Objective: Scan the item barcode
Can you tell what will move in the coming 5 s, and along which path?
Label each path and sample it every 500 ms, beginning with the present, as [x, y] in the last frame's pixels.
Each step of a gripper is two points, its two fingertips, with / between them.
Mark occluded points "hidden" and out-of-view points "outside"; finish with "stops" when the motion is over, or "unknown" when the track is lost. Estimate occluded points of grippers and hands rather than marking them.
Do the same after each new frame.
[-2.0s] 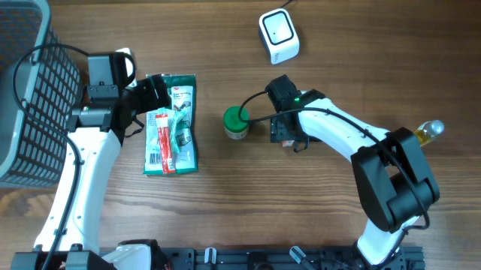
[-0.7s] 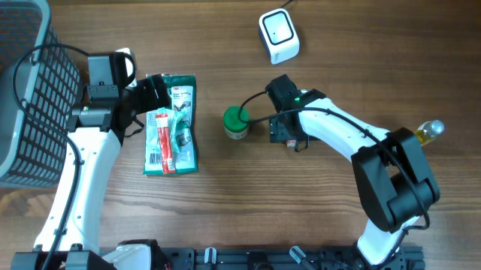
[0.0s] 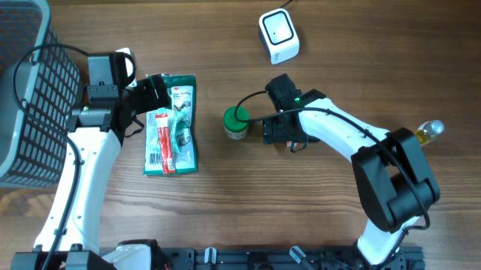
small red and white packet: [292, 134] [292, 133] [292, 133] [290, 130] [274, 132] stops
robot's right gripper: [270, 136]/[304, 135] [295, 115]/[300, 114] [305, 131]/[306, 131] [296, 135]/[297, 135] [283, 135]/[300, 135] [281, 128]/[294, 129] [277, 131]/[285, 131] [273, 127]/[288, 127] [274, 128]/[289, 128] [278, 132]/[288, 132] [280, 132]/[289, 132]

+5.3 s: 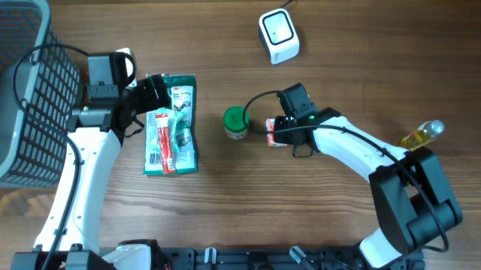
small red and white packet: [277, 132] [275, 131] [272, 131] [266, 134] [275, 129] [295, 120] hidden hidden hidden hidden [357, 92]
robot's right gripper: [284, 132]/[286, 132] [287, 133]/[287, 133] [279, 130]/[279, 130] [277, 131]/[277, 132] [282, 130]/[283, 130] [322, 81]/[322, 81] [320, 34]/[321, 33] [299, 34]/[299, 34] [292, 17]/[292, 17] [289, 22]/[289, 22] [340, 41]/[340, 41]

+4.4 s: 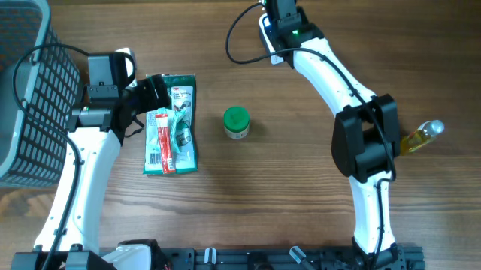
small red and white packet: hidden hidden [362, 105] [371, 133] [371, 133] [374, 133] [378, 134] stops
robot's right gripper: [289, 22]/[289, 22] [330, 31]/[330, 31] [369, 111]/[369, 111] [350, 116]/[387, 116] [323, 120]/[339, 123] [353, 132]/[365, 133] [315, 115]/[344, 121] [303, 125]/[316, 128] [276, 109]/[310, 111] [234, 108]/[273, 102] [222, 112]/[255, 106]

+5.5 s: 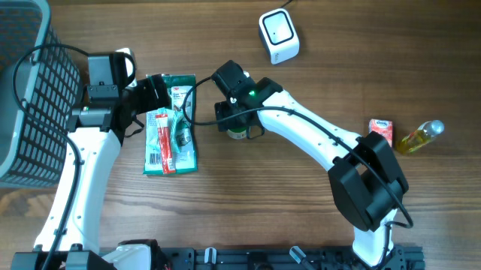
jar with green lid: [238, 123] [254, 129] [286, 128] [293, 127] [296, 126] [294, 126] [293, 125] stops
robot's right gripper: [223, 119]/[251, 113] [244, 125]/[268, 124] [276, 121]/[300, 125] [286, 120]/[312, 123] [276, 121]/[311, 122] [279, 123]/[314, 123] [274, 123]/[306, 121] [274, 130]/[308, 128] [274, 128]/[305, 129] stops

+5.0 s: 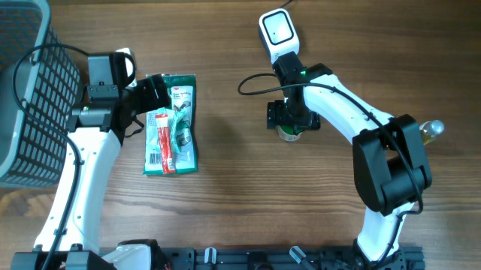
jar with green lid: [289, 126] [289, 126] [289, 126] [289, 126] [289, 126] [290, 127] [272, 135] [262, 134] [270, 116] [276, 62] hidden
robot's right gripper: [273, 126]/[303, 127] [276, 127]/[304, 127] [277, 127]/[304, 127] [276, 126]/[304, 127] [275, 127]/[303, 128] [279, 128]/[300, 128] [255, 129]/[276, 136] [242, 128]/[260, 149] [273, 109]/[295, 119] [253, 40]/[277, 47] [266, 15]/[292, 21]

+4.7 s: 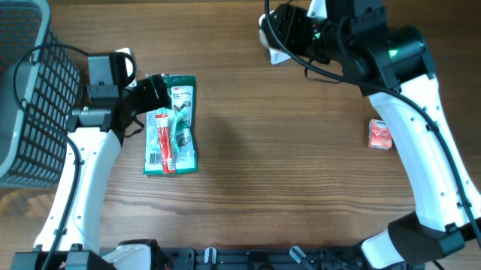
jar with green lid: [275, 33] hidden hidden hidden hidden hidden hidden hidden hidden [366, 103] [369, 100]
robot's right gripper: [267, 24]/[293, 32] [268, 14]/[293, 18] [266, 10]/[288, 13] outside [266, 6]/[287, 7] [265, 5]/[287, 5] [272, 1]/outside [345, 63]/[372, 65] [355, 102]/[377, 106] [347, 96]/[381, 103] [371, 59]/[412, 67]

